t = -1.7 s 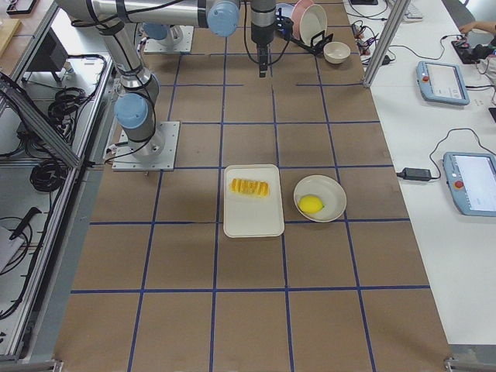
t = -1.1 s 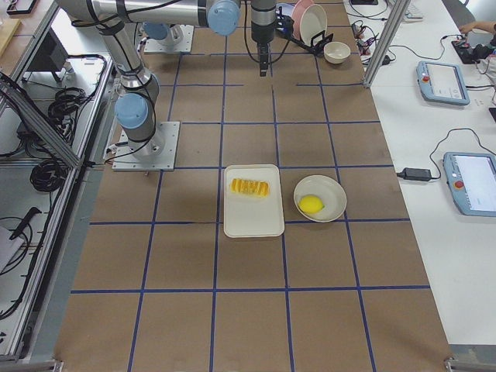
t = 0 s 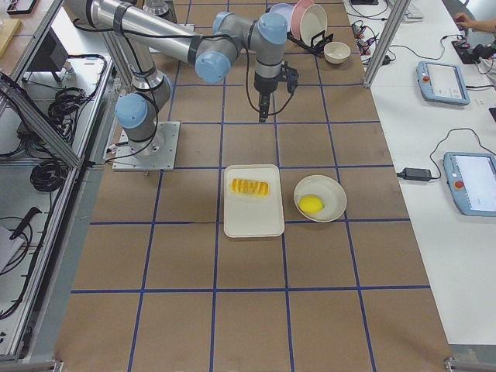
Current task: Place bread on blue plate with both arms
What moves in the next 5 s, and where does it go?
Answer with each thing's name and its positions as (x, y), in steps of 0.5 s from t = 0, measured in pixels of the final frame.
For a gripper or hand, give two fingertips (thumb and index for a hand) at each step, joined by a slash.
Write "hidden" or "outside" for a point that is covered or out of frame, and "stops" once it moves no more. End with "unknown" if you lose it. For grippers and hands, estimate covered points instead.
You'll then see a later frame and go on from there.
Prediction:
yellow ridged bread: (250, 187) (250, 187) (250, 187) (250, 187) (250, 187) (250, 187) (250, 187) (255, 182) (265, 174) (272, 136) (276, 95)
blue plate: (283, 17) (283, 17) (283, 17) (283, 17) (283, 17) (283, 17) (282, 17) (279, 12) (275, 5) (271, 19) (266, 43)
person's hand: (460, 26)/(454, 20) (464, 32)/(460, 32) (467, 35)/(463, 37) stops
robot's left gripper: outside outside outside outside/(291, 1) (296, 4)/(292, 8) (293, 9)/(290, 13) (292, 13)/(290, 16) (291, 7)/(291, 7) outside outside (274, 19)/(274, 20)
robot's right gripper: (263, 104)/(262, 122) (261, 144)/(257, 163) (263, 167)/(259, 183) (260, 174)/(254, 191) (254, 176)/(248, 193) (252, 178)/(247, 195) (252, 181)/(247, 195) (253, 187)/(252, 191) (263, 180)/(263, 183) (276, 141)/(276, 143) (275, 91)/(276, 93)

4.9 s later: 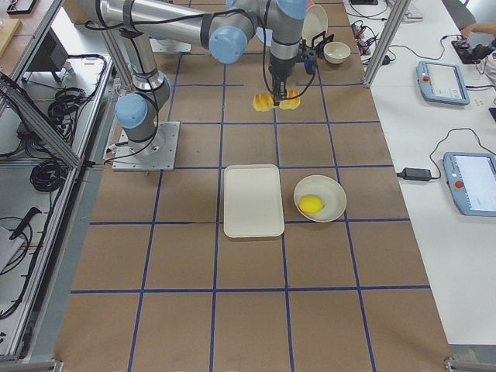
yellow ridged bread: (277, 101) (276, 81) (275, 67) (274, 67) (270, 71) (265, 76) (261, 80) (258, 85) stops
blue plate: (268, 34) (260, 64) (254, 86) stops
robot's left gripper: (274, 12)/(274, 12) (266, 37)/(266, 38) (257, 45)/(260, 51) (268, 29)/(271, 38) (273, 4)/(274, 11) outside/(269, 4) outside outside stops
robot's right gripper: (276, 103)/(276, 106) (273, 70)/(274, 72) (274, 70)/(276, 72) (273, 69)/(275, 71) (268, 69)/(270, 71) (263, 78)/(265, 80) (260, 81)/(262, 82) (256, 86)/(258, 88) (252, 83)/(261, 91) (253, 77)/(263, 86) (267, 65)/(276, 76)

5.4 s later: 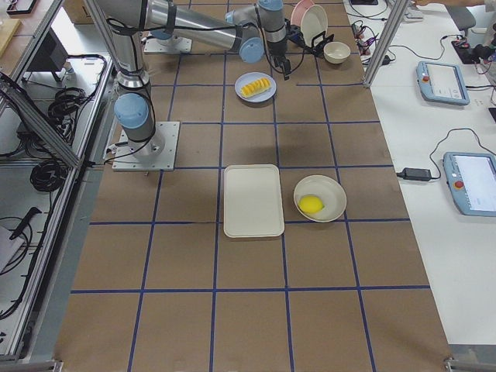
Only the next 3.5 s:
person's hand: (419, 5)/(413, 2) (446, 6)/(441, 3) (465, 12)/(461, 10) (466, 31)/(463, 33) stops
robot's right gripper: (278, 67)/(286, 79) (281, 72)/(287, 86) (284, 92)/(286, 108) (275, 113)/(274, 131) (271, 106)/(271, 124) (266, 71)/(271, 86) (261, 48)/(270, 60) (261, 45)/(269, 59)

